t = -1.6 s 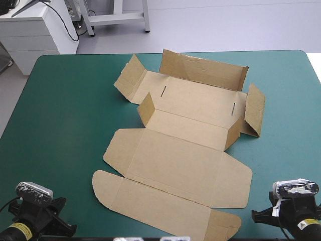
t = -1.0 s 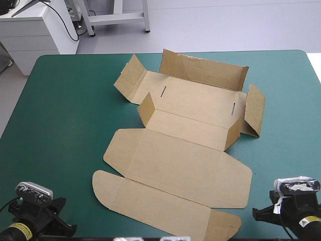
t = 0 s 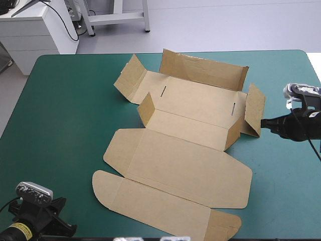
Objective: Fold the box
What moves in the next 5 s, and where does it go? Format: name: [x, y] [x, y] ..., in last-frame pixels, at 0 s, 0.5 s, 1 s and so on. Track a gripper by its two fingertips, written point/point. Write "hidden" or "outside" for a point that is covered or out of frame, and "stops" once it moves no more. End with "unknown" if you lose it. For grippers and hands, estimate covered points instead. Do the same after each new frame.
brown cardboard box: [184, 145] [184, 145] [184, 145] [184, 145] [184, 146] [192, 146] [185, 144] [170, 159] [159, 170] [159, 174] [160, 175]
right gripper: [271, 131]/[275, 128] [254, 130]/[261, 129] [236, 130]/[248, 131] [229, 129]/[242, 131] [232, 130]/[236, 131] [235, 117]/[238, 116] [216, 103]/[218, 101] [189, 106]/[190, 103] [167, 113]/[167, 111] [161, 119]/[162, 115] [162, 118]/[164, 109]

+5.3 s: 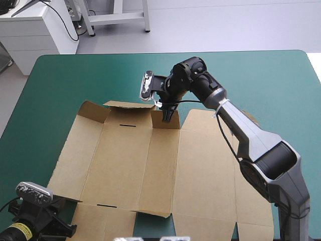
left gripper: [63, 199]/[65, 201] [60, 196]/[63, 198] [54, 175]/[57, 177] [61, 145]/[64, 147] [58, 133]/[62, 136] [45, 141]/[52, 149] [52, 144]/[62, 155] [62, 161]/[72, 165] [72, 166]/[80, 168] [77, 169]/[82, 170] [77, 165]/[80, 166]
right gripper: [164, 111]/[167, 99] [208, 81]/[215, 70] [253, 97]/[265, 85] [269, 136]/[282, 126] [286, 150]/[298, 141] [285, 149]/[297, 140] [283, 147]/[295, 138] stops

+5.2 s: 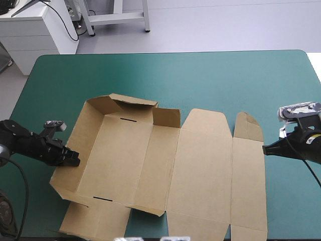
brown cardboard box: [160, 172] [166, 166] [173, 161] [180, 159] [176, 160] [181, 161] [193, 162] [197, 164] stops
left gripper: [76, 161]/[79, 162] [104, 134]/[106, 135] [132, 106]/[133, 108] [154, 92]/[154, 95] [152, 93]/[153, 96] [160, 93]/[160, 96] [170, 96]/[171, 99] [173, 104]/[174, 108] stops
right gripper: [283, 146]/[295, 138] [280, 145]/[294, 137] [277, 143]/[292, 137] [273, 141]/[288, 136] [269, 139]/[281, 135] [267, 138]/[277, 134] [265, 131]/[274, 127] [266, 105]/[274, 102] [265, 80]/[270, 76] [260, 79]/[265, 77] [256, 89]/[259, 87]

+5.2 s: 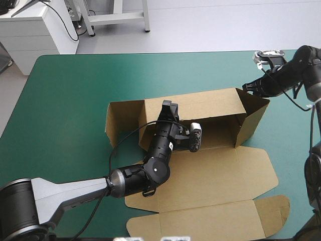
brown cardboard box: [197, 165] [195, 165] [195, 166] [192, 168] [190, 170] [191, 167] [195, 165] [189, 164] [193, 161] [198, 157] [193, 160]
left gripper: [174, 105]/[174, 110] [174, 105]/[174, 109] [174, 105]/[174, 109] [173, 105]/[173, 109] [173, 104]/[173, 109] [173, 104]/[173, 109] [175, 104]/[175, 109] [174, 104]/[174, 108] [175, 106]/[174, 114] [177, 108]/[174, 121] [124, 66]/[124, 89]
right gripper: [253, 93]/[256, 92] [248, 111]/[252, 110] [239, 129]/[246, 120] [241, 131]/[247, 122] [238, 136]/[246, 124] [230, 126]/[242, 121] [232, 119]/[240, 118] [229, 119]/[234, 117] [227, 113]/[232, 112] [226, 107]/[231, 106] [227, 108]/[231, 107]

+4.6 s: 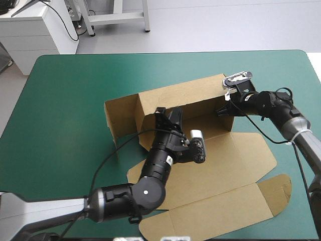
brown cardboard box: [199, 156] [192, 161] [183, 168] [176, 170] [177, 166] [177, 166] [177, 166] [184, 149] [186, 136] [181, 126] [175, 119]
left gripper: [178, 108]/[174, 123] [100, 66]/[107, 84] [34, 73]/[57, 78] [29, 87]/[46, 92] [43, 94]/[55, 100] [44, 94]/[56, 100] [44, 94]/[56, 100] [44, 93]/[53, 100] [54, 89]/[60, 96] [77, 81]/[81, 86] [96, 77]/[97, 80]
right gripper: [226, 106]/[231, 104] [227, 110]/[232, 109] [226, 120]/[231, 119] [216, 118]/[221, 117] [206, 104]/[212, 104] [211, 107]/[222, 104] [205, 120]/[213, 118] [219, 104]/[225, 102] [227, 90]/[232, 89] [226, 80]/[233, 78] [222, 71]/[229, 70]

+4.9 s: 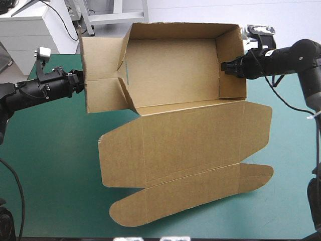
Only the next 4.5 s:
brown cardboard box: [177, 118] [170, 121] [161, 129] [166, 133] [165, 134] [162, 137] [158, 140] [160, 147] [164, 155] [167, 164]
left gripper: [95, 76]/[96, 79] [100, 81]/[101, 84] [102, 88]/[102, 91] [112, 93]/[112, 96] [115, 95]/[115, 99] [113, 99]/[114, 103] [105, 99]/[110, 107] [107, 102]/[113, 110] [114, 109]/[119, 113] [120, 115]/[126, 116]
right gripper: [226, 72]/[233, 70] [210, 70]/[216, 68] [194, 74]/[200, 72] [195, 75]/[201, 73] [193, 77]/[199, 75] [189, 80]/[195, 77] [182, 83]/[188, 81] [186, 92]/[192, 90] [195, 102]/[201, 101] [204, 113]/[209, 112]

